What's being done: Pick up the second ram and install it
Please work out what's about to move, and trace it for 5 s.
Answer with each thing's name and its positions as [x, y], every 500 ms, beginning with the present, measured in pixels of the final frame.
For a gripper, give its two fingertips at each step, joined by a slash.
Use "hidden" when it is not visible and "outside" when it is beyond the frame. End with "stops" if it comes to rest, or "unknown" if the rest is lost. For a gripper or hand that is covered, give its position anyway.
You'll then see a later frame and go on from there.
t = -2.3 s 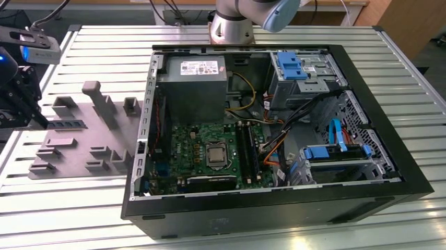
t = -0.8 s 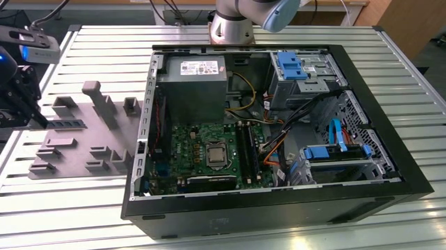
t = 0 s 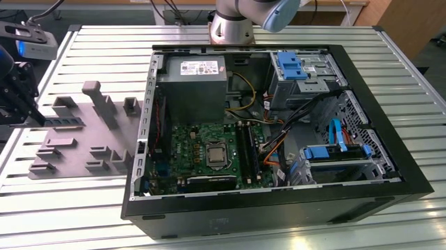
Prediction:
blue RAM stick: [45, 122] [43, 120] [41, 118] [38, 116] [36, 114] [32, 110] [29, 107] [25, 103] [22, 100] [18, 97] [15, 93]
gripper: [41, 131]/[40, 133] [40, 131]/[40, 133] [39, 130]/[39, 132] [36, 127]/[35, 129] [32, 123]/[31, 125] [29, 120]/[28, 122] [25, 117]/[24, 119] [22, 114]/[21, 116] [18, 110]/[17, 112] [14, 107]/[13, 109] [11, 104]/[10, 106]

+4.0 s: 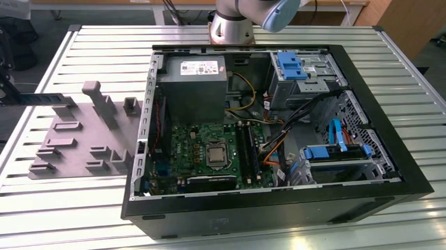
blue RAM stick: [22, 100] [18, 97] [15, 93] [12, 90] [11, 89] [12, 89] [15, 89] [19, 89] [23, 89] [26, 89] [30, 88]
gripper: [18, 110]/[17, 112] [14, 107]/[13, 109] [11, 104]/[10, 106] [8, 101]/[7, 103] [8, 101]/[6, 103] [9, 101]/[8, 103] [12, 101]/[10, 103] [15, 101]/[14, 103] [19, 100]/[18, 103] [23, 100]/[22, 102] [28, 100]/[26, 102]

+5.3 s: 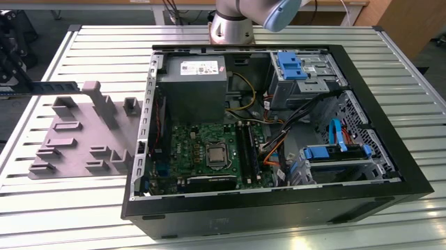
blue RAM stick: [33, 88] [37, 88] [41, 88] [45, 88] [49, 88] [53, 88] [57, 88] [61, 87] [65, 87] [70, 87] [74, 87]
gripper: [30, 100]/[29, 102] [34, 100]/[33, 102] [38, 100]/[37, 102] [42, 99]/[41, 102] [47, 99]/[46, 101] [51, 99]/[50, 101] [54, 99]/[53, 101] [58, 99]/[57, 101] [62, 99]/[61, 101] [66, 98]/[66, 100] [71, 98]/[70, 100]

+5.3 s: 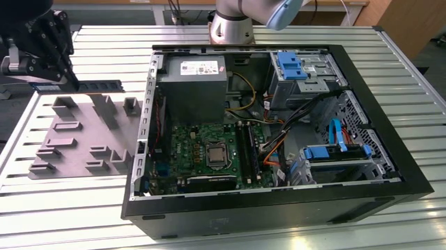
blue RAM stick: [77, 87] [85, 87] [94, 87] [103, 86] [115, 86] [125, 86] [135, 85] [145, 85] [155, 85] [166, 84] [176, 84]
gripper: [74, 98]/[73, 100] [82, 98]/[81, 100] [90, 97]/[90, 99] [101, 97]/[100, 99] [112, 96]/[111, 98] [122, 96]/[121, 98] [132, 95]/[131, 97] [141, 95]/[141, 97] [151, 95]/[151, 97] [161, 94]/[161, 96] [171, 94]/[171, 96]

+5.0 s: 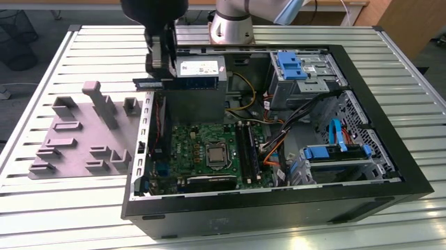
blue RAM stick: [176, 84] [186, 84] [196, 83] [206, 83] [217, 83] [227, 83] [235, 83] [240, 83] [245, 83] stops
gripper: [171, 94]/[171, 96] [181, 93]/[181, 95] [192, 93]/[192, 95] [202, 92]/[202, 94] [212, 92]/[212, 94] [223, 91]/[223, 93] [231, 91]/[231, 93] [234, 92]/[234, 93] [240, 92]/[240, 94] stops

